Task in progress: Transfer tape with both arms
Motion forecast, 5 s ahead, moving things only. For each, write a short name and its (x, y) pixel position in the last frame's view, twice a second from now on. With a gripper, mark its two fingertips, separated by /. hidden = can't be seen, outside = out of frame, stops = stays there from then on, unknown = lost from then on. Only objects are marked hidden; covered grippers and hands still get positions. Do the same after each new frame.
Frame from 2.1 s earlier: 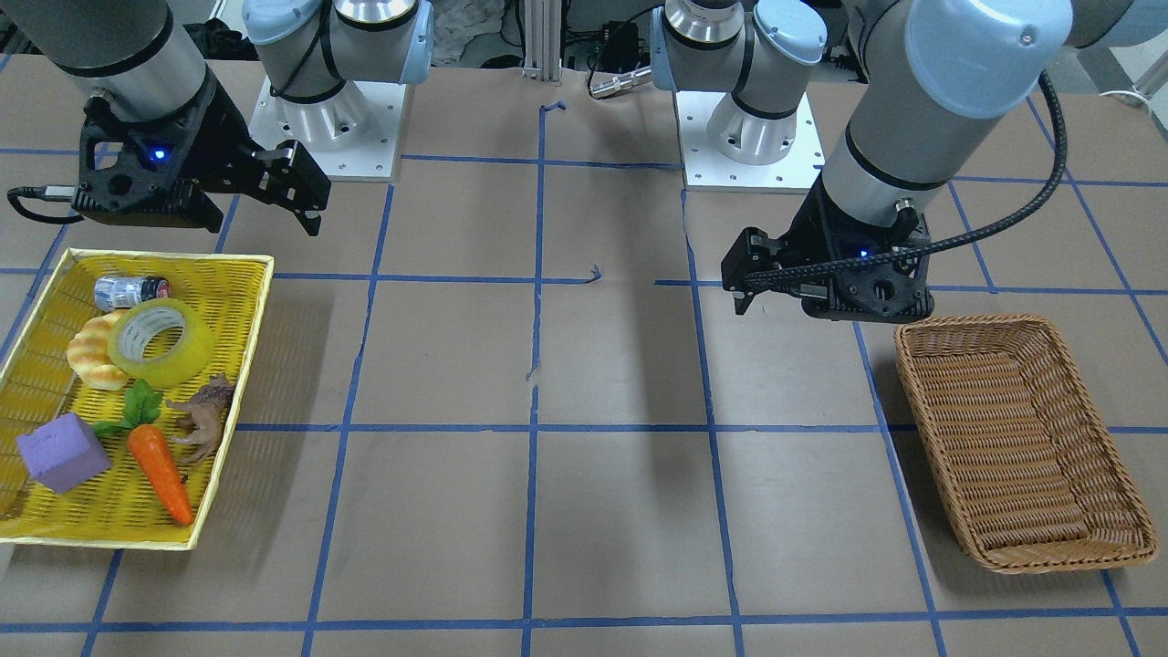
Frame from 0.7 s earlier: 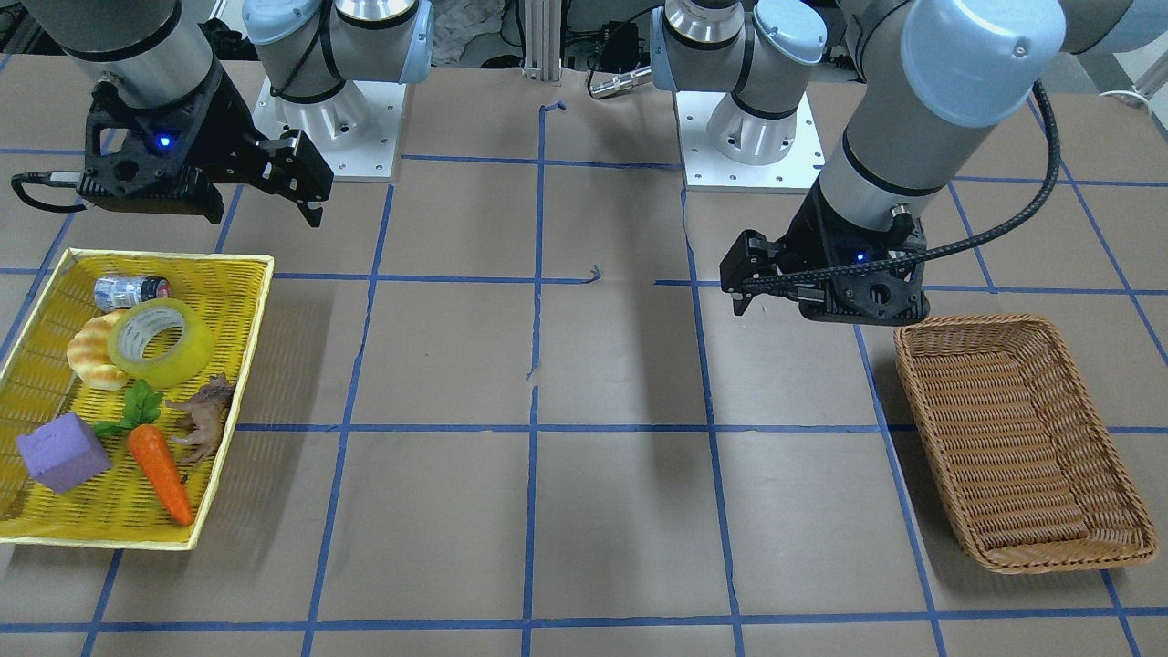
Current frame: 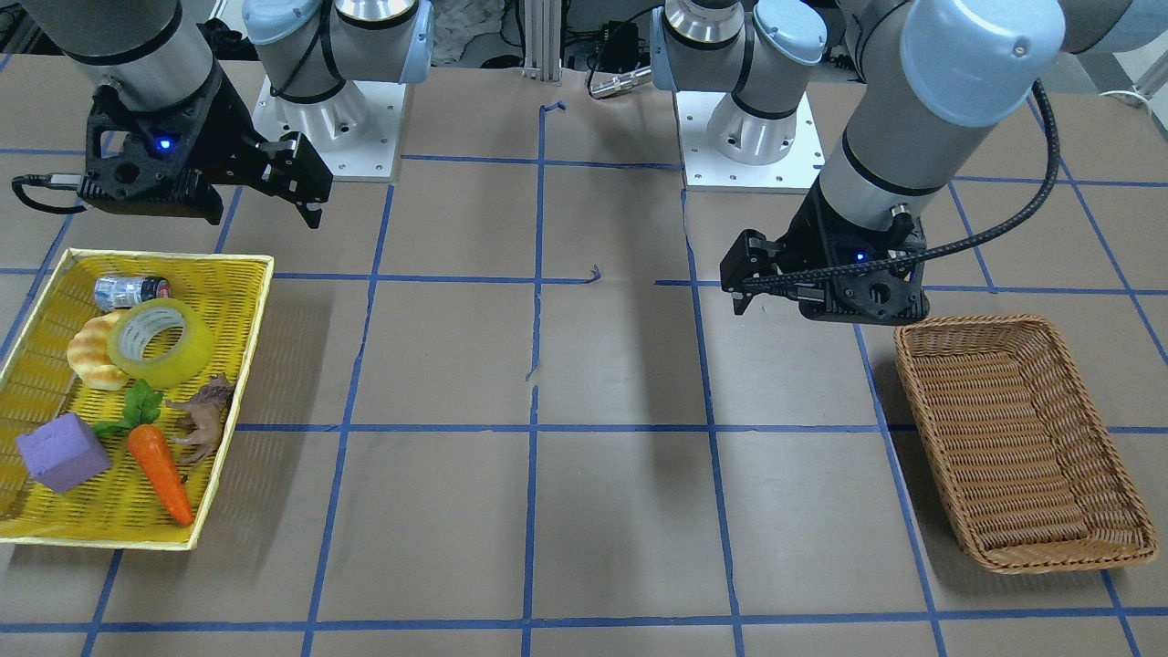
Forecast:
robot's right gripper: (311, 221)/(220, 217) (300, 224)/(209, 219) (266, 242)/(175, 232) (201, 299)/(126, 277) (223, 328)/(162, 305) (226, 330)/(172, 309) (225, 337)/(176, 317) (195, 346)/(176, 338) (197, 359)/(154, 341) (205, 363)/(156, 343) (193, 359)/(176, 351)

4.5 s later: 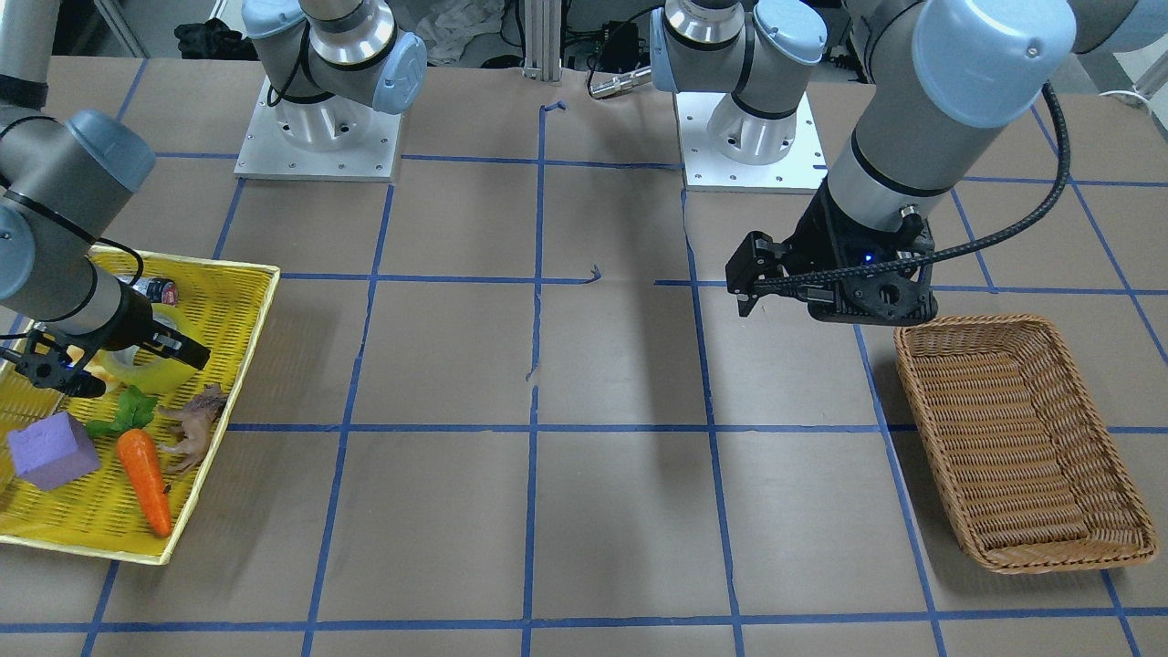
yellow tape roll: (150, 354) (145, 346) (176, 341) (317, 346) (457, 352) (528, 350) (553, 344) (578, 338) stops
robot's left gripper: (829, 315)/(745, 311) (827, 317)/(744, 313) (827, 317)/(744, 313) (828, 315)/(745, 311) (827, 314)/(744, 310) (828, 314)/(744, 310) (826, 315)/(743, 312) (827, 315)/(743, 312) (819, 321)/(737, 318) (723, 344)/(650, 338) (665, 343)/(599, 336)
robot's right gripper: (206, 363)/(157, 343) (192, 358)/(177, 352) (182, 347)/(168, 342) (272, 344)/(258, 338) (486, 357)/(474, 349) (588, 343)/(577, 335) (619, 343)/(606, 334) (602, 366)/(547, 337) (465, 344)/(393, 329) (395, 303)/(315, 290) (390, 291)/(306, 290)

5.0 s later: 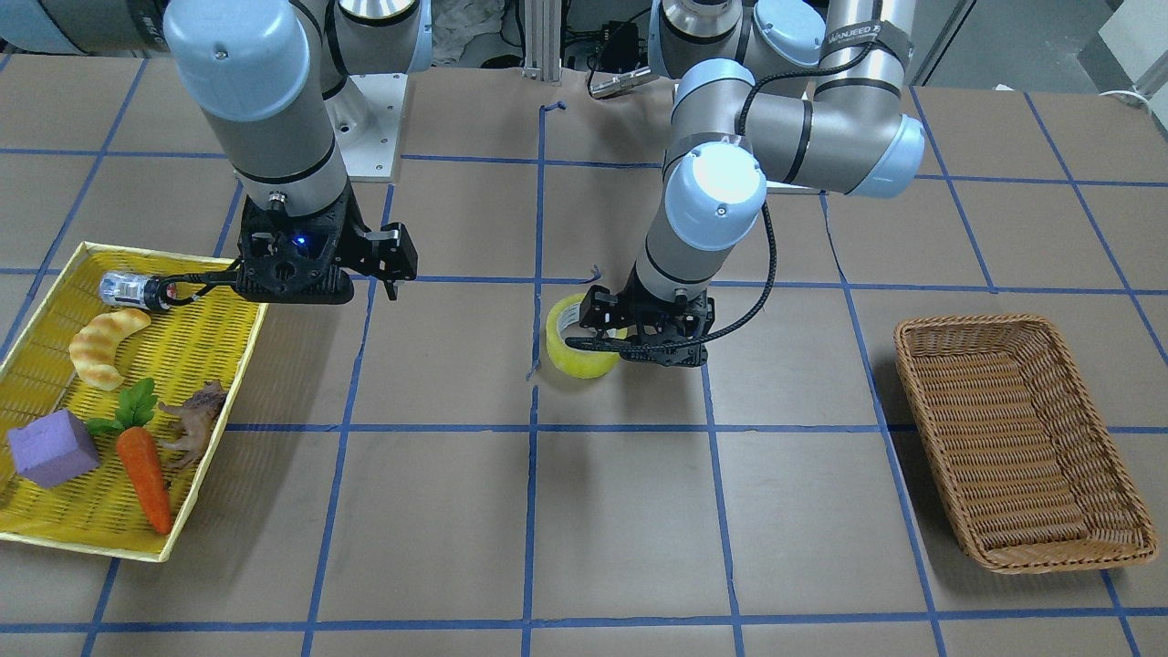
yellow tape roll: (586, 336) (586, 336) (605, 339) (685, 352) (765, 365) (841, 378) (912, 391) (983, 405) (1006, 410) stops
robot's left gripper: (666, 343)/(601, 337) (648, 339)/(588, 332) (644, 348)/(590, 341) (662, 362)/(648, 362) (760, 377)/(744, 377) (914, 377)/(898, 376) (1018, 377)/(1002, 375) (1049, 398)/(1032, 396) (1073, 412)/(1021, 407) (1047, 428)/(965, 419) (927, 383)/(845, 379)
robot's right gripper: (390, 291)/(307, 290) (362, 269)/(275, 272) (362, 256)/(275, 259) (364, 261)/(278, 264) (364, 262)/(278, 265) (361, 262)/(275, 265) (360, 267)/(273, 270) (359, 269)/(271, 271) (359, 267)/(271, 269) (359, 246)/(272, 249) (359, 233)/(272, 241)

